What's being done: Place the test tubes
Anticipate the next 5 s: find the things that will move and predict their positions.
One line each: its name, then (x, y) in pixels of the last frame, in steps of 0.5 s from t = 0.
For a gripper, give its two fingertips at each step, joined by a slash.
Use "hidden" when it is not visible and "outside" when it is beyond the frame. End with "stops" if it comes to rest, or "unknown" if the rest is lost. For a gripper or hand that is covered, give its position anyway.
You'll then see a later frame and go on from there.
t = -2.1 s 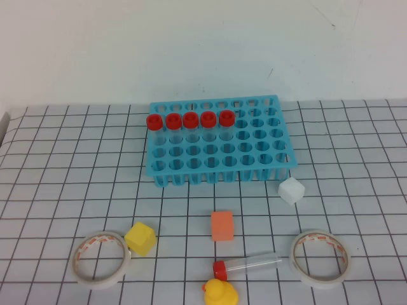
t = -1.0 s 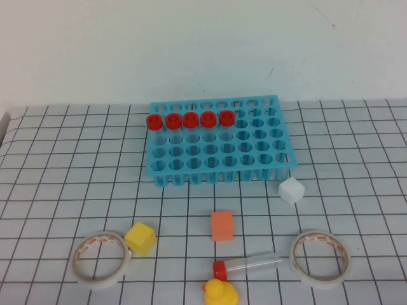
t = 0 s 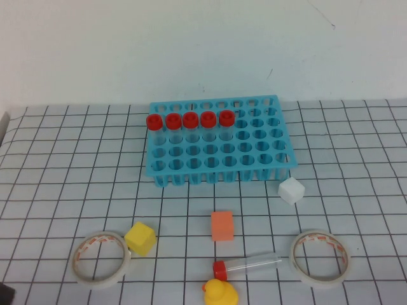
clear test tube with red cap: (247, 265) (247, 265) (247, 265) (247, 265) (247, 265) (247, 265) (247, 265) (247, 265) (246, 266) (245, 267) (253, 249)
orange cube: (223, 226) (223, 226) (223, 226) (223, 226) (223, 226) (223, 226) (223, 226) (223, 226) (223, 227) (225, 227) (221, 210)
left gripper: (10, 288)/(15, 291) outside (85, 243)/(88, 250) (116, 216)/(121, 224) (188, 237)/(196, 250) (259, 257)/(270, 276) (252, 263)/(266, 279) (250, 262)/(257, 275) (251, 262)/(250, 274) (254, 263)/(245, 276) (252, 265)/(234, 261)

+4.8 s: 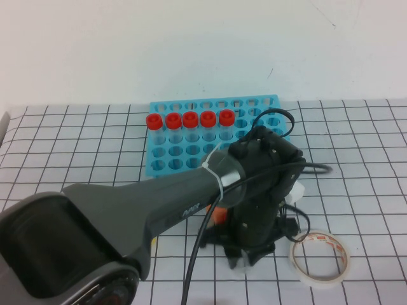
clear test tube with red cap: (247, 249) (261, 250) (267, 259) (274, 250) (254, 225) (182, 229) (194, 194) (198, 187) (197, 185) (196, 180) (209, 137)
white tape roll: (321, 259) (321, 260) (329, 264) (332, 265) stops
left gripper: (254, 262)/(233, 264) (249, 270)/(236, 256) (251, 276)/(242, 260) (257, 268)/(248, 252) (234, 231)/(248, 243) (170, 242)/(195, 257) (186, 205)/(212, 215) (189, 197)/(216, 206) (189, 193)/(216, 202) (184, 190)/(212, 199) (146, 187)/(183, 209)
right gripper: outside outside outside outside outside (395, 192)/(400, 179) (258, 167)/(264, 147) (196, 176)/(207, 141) (175, 165)/(183, 136) (170, 154)/(178, 130) (180, 115)/(193, 93)

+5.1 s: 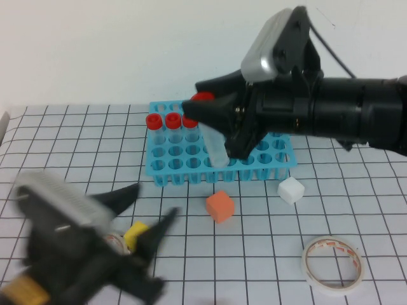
clear test tube with red cap: (212, 129) (217, 125) (217, 125) (224, 128) (246, 124) (261, 109) (254, 109) (245, 114) (244, 117) (244, 123) (243, 129)
left gripper: (138, 186)/(177, 210) (25, 241)/(36, 244) (3, 255)/(15, 263) (6, 256)/(20, 266) stops
right gripper: (182, 107)/(196, 86) (188, 102)/(203, 82) (188, 102)/(203, 82) (195, 105)/(209, 85) (224, 98)/(240, 84) (251, 81)/(271, 74) (242, 84)/(261, 76) (232, 91)/(250, 83) (231, 95)/(249, 87) (231, 103)/(249, 95) (236, 100)/(257, 91)

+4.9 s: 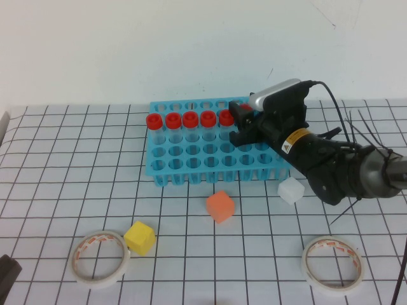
left gripper: (6, 256)/(20, 266) (6, 256)/(20, 266) (6, 256)/(20, 266) (6, 256)/(20, 266) (6, 256)/(20, 266) (6, 256)/(20, 266) (6, 256)/(20, 266) (5, 256)/(18, 265) (2, 256)/(11, 264) outside outside
right gripper: (230, 105)/(252, 97) (276, 65)/(288, 57) outside outside outside outside outside outside outside outside outside

